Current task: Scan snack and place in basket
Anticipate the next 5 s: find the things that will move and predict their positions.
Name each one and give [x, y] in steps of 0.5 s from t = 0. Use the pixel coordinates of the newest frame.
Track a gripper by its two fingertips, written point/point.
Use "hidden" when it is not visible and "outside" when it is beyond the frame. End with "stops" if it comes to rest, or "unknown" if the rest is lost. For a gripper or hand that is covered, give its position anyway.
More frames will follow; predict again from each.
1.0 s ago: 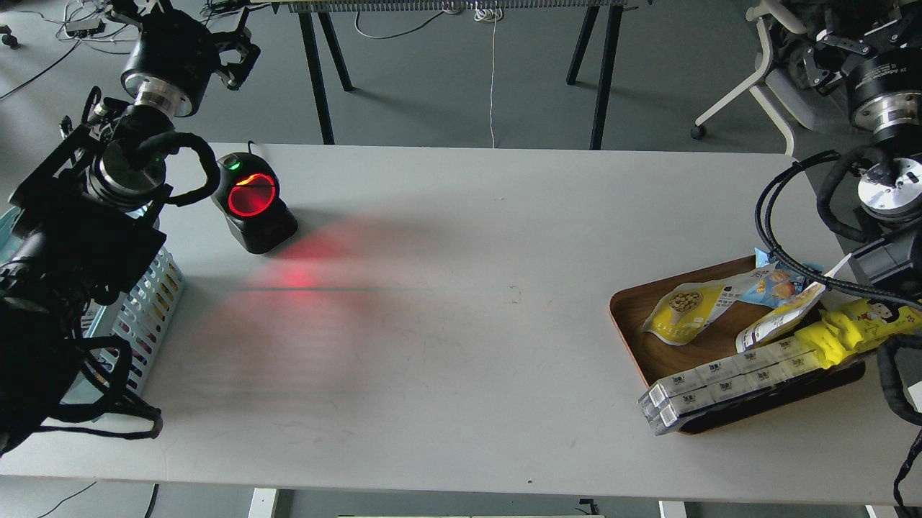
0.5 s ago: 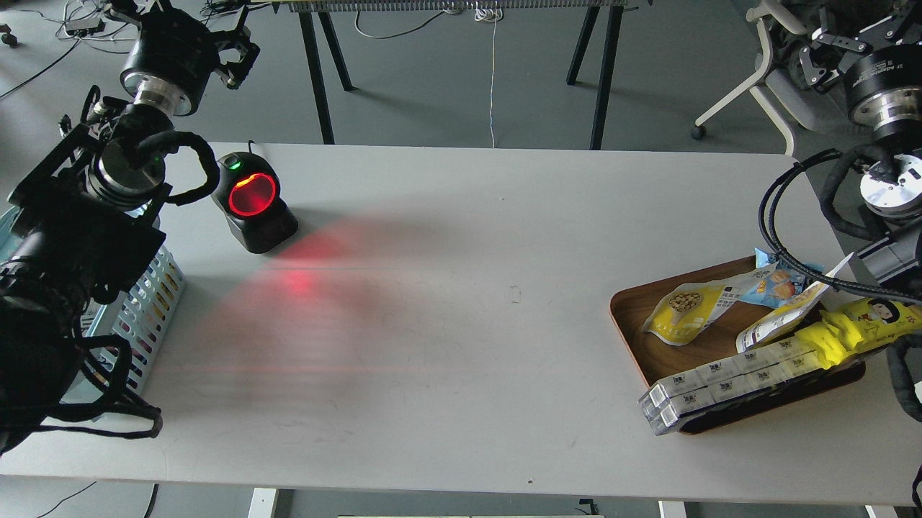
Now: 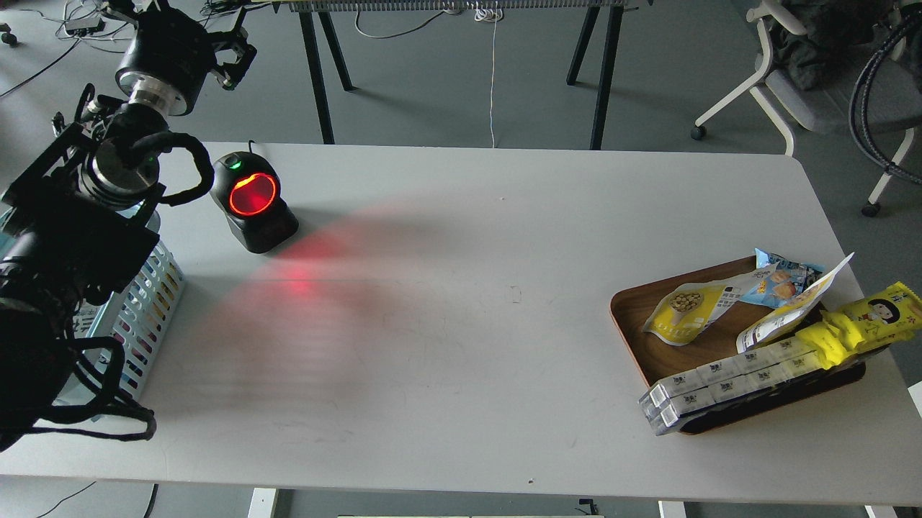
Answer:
yellow and white snack pouch: [694, 308] [694, 308] [694, 308] [694, 308] [694, 308] [694, 308] [694, 308] [684, 292] [673, 276] [648, 224] [549, 239]
robot's left gripper: outside/[255, 30] outside/[236, 29] outside/[222, 31] outside/[216, 31] outside/[215, 33] outside/[220, 36] outside/[221, 44] stops
robot's right gripper: outside outside [490, 111]/[534, 73] [562, 211]/[582, 148] [694, 281]/[702, 220] [724, 315]/[727, 270] [724, 311]/[725, 284] [715, 294]/[715, 294] [700, 279]/[700, 279] [680, 210]/[680, 210] [570, 224]/[570, 224]

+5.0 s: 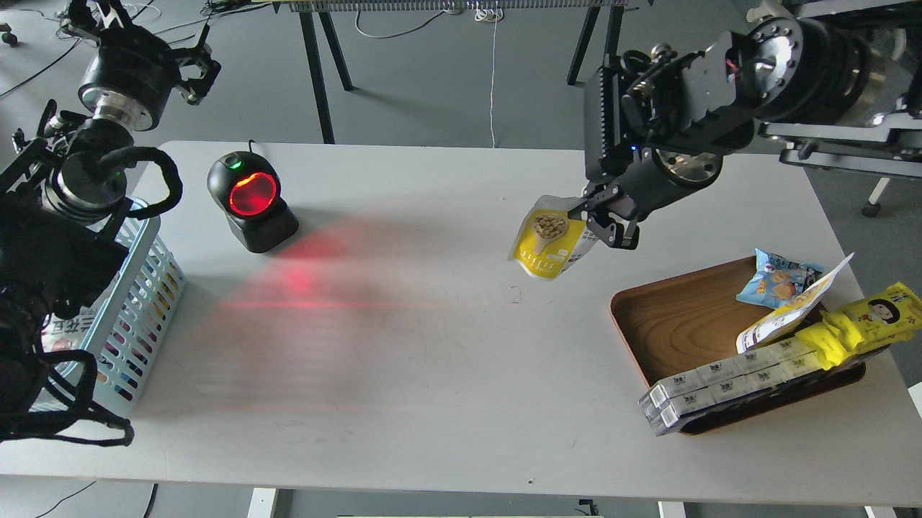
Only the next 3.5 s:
yellow and white snack pouch: [555, 237] [431, 272] [437, 259] [442, 268] [465, 280] stops
robot's left gripper: outside/[218, 45] outside/[216, 47] [142, 1]/[213, 48] [142, 3]/[213, 50] [140, 2]/[212, 50] outside/[196, 18] outside [486, 11]/[442, 37]
robot's right gripper: [577, 223]/[577, 223] [453, 247]/[453, 247] [462, 242]/[462, 242] [466, 254]/[466, 250] [454, 262]/[456, 235] [432, 221]/[450, 157] [536, 44]/[578, 55] outside

